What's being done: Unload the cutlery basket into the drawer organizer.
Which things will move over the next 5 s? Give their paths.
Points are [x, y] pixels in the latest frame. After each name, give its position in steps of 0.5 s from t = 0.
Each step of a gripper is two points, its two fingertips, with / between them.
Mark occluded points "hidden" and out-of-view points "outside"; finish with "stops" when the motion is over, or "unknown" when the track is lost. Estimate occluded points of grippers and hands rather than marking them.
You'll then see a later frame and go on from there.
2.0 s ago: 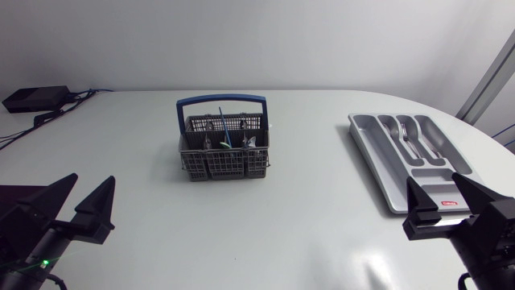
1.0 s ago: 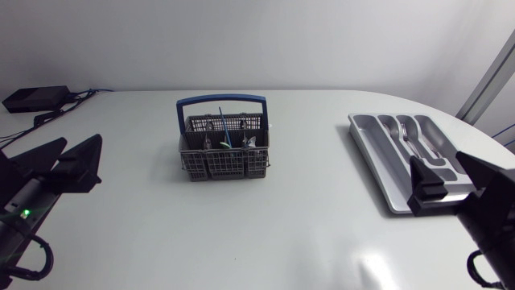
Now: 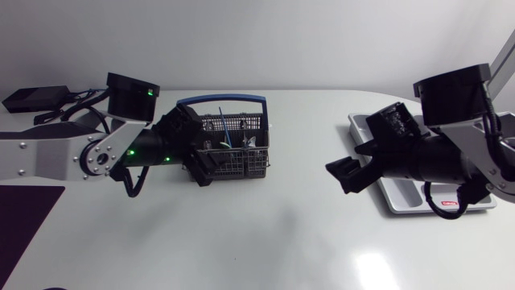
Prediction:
blue chopstick: [228, 137] [228, 137] [228, 137] [231, 138] [238, 128] [253, 98] [262, 114] [267, 114] [266, 117] [291, 127] [380, 136]
robot's left gripper: [214, 136]/[232, 160] [238, 128]/[251, 153] [255, 137]/[260, 148] [255, 139]/[256, 141] [252, 100]/[252, 100] [253, 48]/[254, 48] [261, 63]/[261, 63] [266, 63]/[266, 63] [263, 63]/[266, 62] outside [200, 64]/[216, 77]
robot's right gripper: [325, 170]/[356, 152] [301, 183]/[327, 161] [303, 185]/[328, 163] [305, 188]/[329, 166] [296, 188]/[320, 163] [282, 146]/[312, 120] [266, 140]/[292, 120] [268, 137]/[279, 129] [267, 140]/[268, 140] [290, 160]/[290, 160] [380, 156]/[380, 156]

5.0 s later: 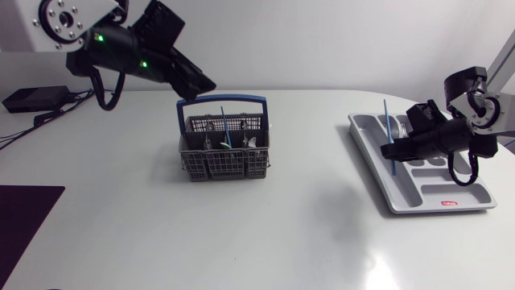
blue chopstick: [389, 137] [392, 162] [385, 178] [385, 178] [385, 178] [385, 178] [385, 178] [385, 178] [385, 178] hidden hidden
green plastic spoon: [230, 156] [230, 156] [230, 156] [230, 156] [230, 156] [231, 145] [236, 139] [246, 149] [262, 182] [265, 195] [271, 196]
robot's left gripper: [201, 72]/[216, 87] [209, 115]/[217, 139] [217, 119]/[221, 145] [223, 132]/[221, 153] [227, 133]/[225, 144] [228, 136]/[228, 137] [215, 91]/[215, 92] [236, 129]/[236, 130] [249, 164]/[249, 164] [253, 174]/[253, 175] [253, 174]/[252, 179]
robot's right gripper: [384, 159]/[385, 158] [389, 178]/[393, 177] [367, 160]/[396, 155] [304, 165]/[332, 147] [296, 171]/[322, 152] [294, 173]/[320, 154] [294, 174]/[321, 152] [294, 181]/[321, 156] [279, 206]/[297, 180] [268, 215]/[276, 202] [267, 213]/[267, 212]

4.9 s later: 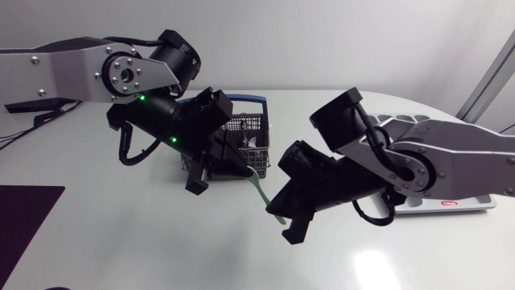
green plastic spoon: [265, 195] [295, 202] [386, 193] [452, 183] [464, 186] [454, 200] stops
robot's left gripper: [252, 175]/[252, 176] [246, 110]/[254, 135] [215, 106]/[230, 135] [210, 112]/[227, 142] [205, 113]/[223, 143] [211, 115]/[229, 146] [236, 121]/[253, 150] [252, 115]/[267, 137] [248, 126]/[261, 144] [246, 130]/[257, 144] [251, 135]/[256, 142]
robot's right gripper: [267, 213]/[268, 211] [299, 218]/[299, 218] [388, 206]/[388, 206] [453, 193]/[453, 193] [470, 191]/[470, 191] [474, 201]/[472, 186] [433, 185]/[443, 157] [378, 188]/[395, 161] [344, 194]/[363, 168] [329, 202]/[349, 176] [328, 205]/[348, 179]

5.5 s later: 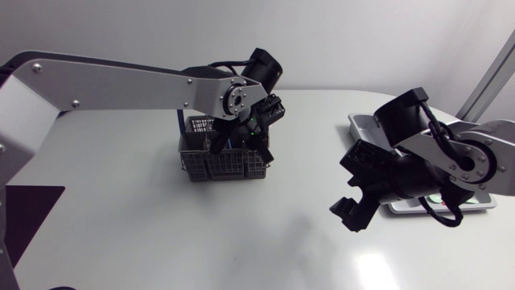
white plastic spoon: hidden [258, 118] [262, 112] [276, 148] [290, 184] [293, 184] [292, 188] [330, 193] [395, 199] [447, 191] [451, 197]
robot's left gripper: [258, 136]/[258, 136] [260, 111]/[260, 112] [250, 80]/[250, 80] [268, 138]/[268, 139] [280, 169]/[280, 169] [281, 168]/[281, 169] [279, 170]/[282, 172] [259, 114]/[284, 125] [238, 105]/[264, 120] [238, 112]/[263, 129] [234, 122]/[258, 140]
robot's right gripper: [330, 214]/[350, 186] [335, 220]/[355, 190] [337, 202]/[361, 168] [316, 201]/[339, 162] [287, 202]/[307, 166] [284, 189]/[291, 177] [286, 185]/[287, 183] [305, 206]/[305, 204] [380, 207]/[381, 205] [436, 192]/[436, 191] [449, 195]/[449, 190]

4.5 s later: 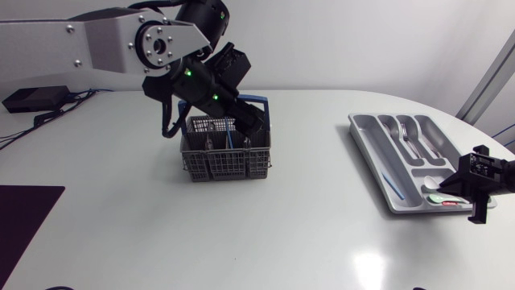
white plastic spoon: [447, 191] [451, 197] [453, 201] [454, 201] [454, 201] [454, 201] [454, 201] hidden hidden hidden [454, 201]
robot's left gripper: [238, 112]/[263, 129] [234, 122]/[258, 140] [233, 121]/[258, 140] [236, 126]/[257, 141] [241, 132]/[260, 144] [245, 138]/[255, 145] [248, 143]/[250, 144] [255, 138]/[255, 139] [262, 118]/[263, 118] [254, 96]/[255, 96] [277, 126]/[277, 126]
robot's right gripper: [436, 192]/[436, 191] [449, 195]/[449, 190] [452, 188]/[457, 169] [416, 201]/[424, 181] [408, 203]/[417, 182] [406, 207]/[415, 185] [403, 210]/[412, 187] [402, 215]/[411, 192] [398, 214]/[407, 190] [378, 198]/[391, 174] [346, 171]/[363, 149]

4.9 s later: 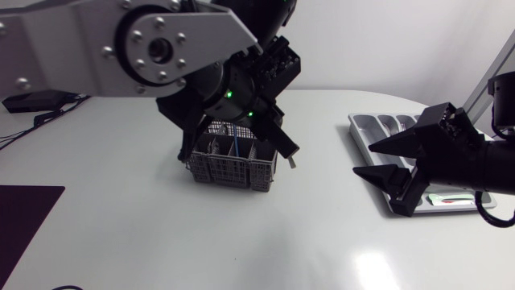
metal teaspoon: [282, 140] [311, 168] [314, 164] [312, 164] [311, 168] [350, 178] [424, 184] [436, 191] [448, 198] stops
robot's left gripper: [272, 118]/[272, 118] [296, 147]/[296, 147] [297, 147]/[298, 147] [296, 147]/[297, 147] [288, 143]/[299, 146] [250, 76]/[277, 77] [214, 82]/[239, 87] [203, 103]/[226, 113] [203, 117]/[224, 131] [210, 119]/[230, 136] [222, 125]/[242, 139]
robot's right gripper: [352, 173]/[368, 150] [316, 169]/[333, 151] [305, 168]/[313, 159] [306, 164]/[307, 163] [305, 168]/[305, 168] [342, 177]/[342, 177] [425, 183]/[425, 183] [451, 197]/[451, 195] [453, 200]/[453, 190] [444, 185]/[451, 167] [401, 184]/[410, 168]

